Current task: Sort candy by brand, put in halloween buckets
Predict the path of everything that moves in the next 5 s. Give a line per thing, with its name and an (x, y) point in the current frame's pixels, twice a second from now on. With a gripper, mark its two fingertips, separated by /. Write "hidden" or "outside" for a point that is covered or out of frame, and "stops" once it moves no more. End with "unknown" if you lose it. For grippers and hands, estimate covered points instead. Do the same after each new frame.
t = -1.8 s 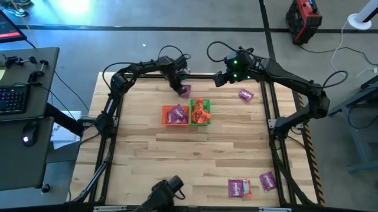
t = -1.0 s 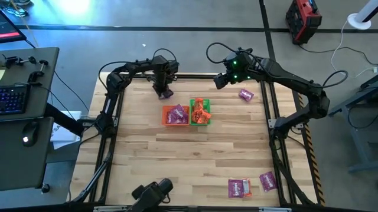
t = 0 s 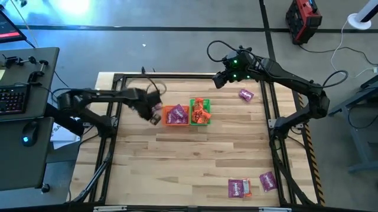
purple candy packet: (155, 107) (154, 106) (152, 105) (152, 105) (151, 104) (151, 102) (151, 102) (150, 102) (148, 99) (151, 94) (158, 95)
robot's left gripper: (148, 120)/(148, 120) (150, 94)/(152, 95) (151, 95)/(157, 100) (152, 97)/(156, 101) (150, 96)/(150, 96) (148, 89)/(148, 89) (147, 94)/(151, 97) (147, 95)/(151, 97) (147, 97)/(147, 97) (148, 88)/(148, 88) (156, 92)/(156, 92)

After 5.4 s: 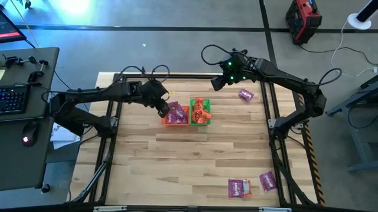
purple candy packet: (171, 108) (170, 114) (169, 117) stops
robot's left gripper: (167, 103)/(167, 103) (169, 108)/(170, 109) (167, 101)/(171, 105) (163, 88)/(167, 92) (164, 95)/(167, 101) (165, 101)/(168, 107) (166, 103)/(168, 108) (166, 103)/(168, 108) (166, 100)/(168, 105) (168, 95)/(171, 101) (168, 96)/(171, 101)
robot's right gripper: (212, 83)/(218, 80) (217, 84)/(223, 80) (222, 119)/(226, 114) (236, 173)/(236, 172) (244, 181)/(251, 179) (246, 182)/(254, 180) (243, 180)/(251, 179) (245, 180)/(249, 180) (249, 179)/(249, 179) (240, 162)/(240, 162) (246, 176)/(253, 175)

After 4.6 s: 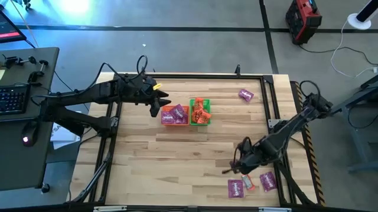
orange candy bar: (248, 182) (248, 182) (248, 182) (248, 181) (239, 168) (210, 129) (198, 113) stops
purple candy packet: (268, 181) (268, 181) (268, 181) (268, 181) (268, 181) (268, 181) (268, 181) (268, 181) (268, 181) (268, 181) (243, 174)
robot's right gripper: (243, 168)/(244, 167) (244, 177)/(252, 176) (244, 176)/(251, 175) (244, 177)/(248, 176) (232, 162)/(232, 162) (198, 111)/(198, 111) (193, 108)/(198, 107) (228, 151)/(235, 146) (267, 184)/(268, 183) (267, 184)/(267, 184) (241, 177)/(241, 177)

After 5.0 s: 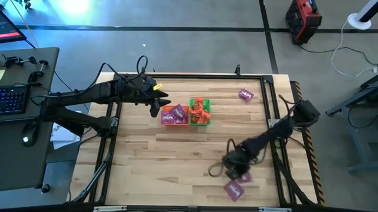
purple candy packet: (243, 174) (230, 163) (222, 156) (223, 156) (223, 153) (215, 146) (197, 135) (179, 124) (167, 118) stops
robot's left gripper: (168, 95)/(171, 101) (168, 96)/(170, 101) (168, 96)/(170, 101) (168, 96)/(170, 101) (168, 96)/(170, 101) (168, 96)/(170, 101) (163, 97)/(163, 103) (160, 92)/(160, 97) (161, 94)/(162, 100) (162, 94)/(163, 100) (163, 96)/(165, 102)
robot's right gripper: (241, 177)/(241, 177) (213, 148)/(213, 148) (214, 156)/(218, 152) (215, 159)/(223, 151) (222, 153)/(226, 149) (216, 133)/(216, 133) (177, 115)/(177, 115) (174, 114)/(178, 111) (197, 104)/(204, 98) (238, 100)/(247, 101) (239, 96)/(248, 93)

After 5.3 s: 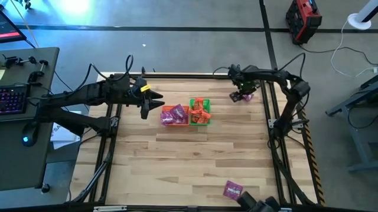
crumpled purple candy packet: (246, 95) (248, 94) hidden hidden hidden (181, 117) stops
purple candy packet: (233, 191) (233, 191) (233, 191) (233, 191) (233, 191) (233, 191) (233, 191) (233, 191) (234, 181) (219, 156) (182, 115)
robot's left gripper: (163, 97)/(164, 102) (163, 96)/(164, 102) (162, 92)/(164, 98) (162, 92)/(164, 98) (160, 94)/(163, 100) (160, 94)/(162, 101) (160, 94)/(163, 100) (161, 94)/(164, 100) (161, 94)/(164, 100) (161, 95)/(163, 101) (170, 121)/(170, 125)
robot's right gripper: (241, 99)/(248, 95) (246, 96)/(247, 96) (221, 93)/(221, 93) (182, 113)/(182, 113) (179, 113)/(182, 111) (197, 129)/(201, 123) (233, 186)/(240, 181) (228, 188)/(235, 183) (232, 183)/(234, 182) (225, 146)/(225, 146) (190, 113)/(190, 113)

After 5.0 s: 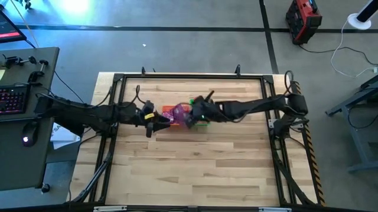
robot's left gripper: (170, 121)/(170, 125) (166, 112)/(166, 116) (161, 109)/(161, 114) (151, 103)/(150, 106) (151, 110)/(151, 110) (151, 111)/(151, 111) (151, 111)/(151, 111) (151, 111)/(151, 111) (146, 109)/(146, 109) (147, 110)/(147, 110) (149, 114)/(149, 114)
robot's right gripper: (190, 113)/(190, 113) (182, 110)/(182, 110) (179, 110)/(185, 105) (208, 95)/(213, 91) (230, 119)/(230, 119) (225, 131)/(225, 131) (231, 123)/(231, 123) (233, 125)/(233, 125) (237, 122)/(237, 122) stops

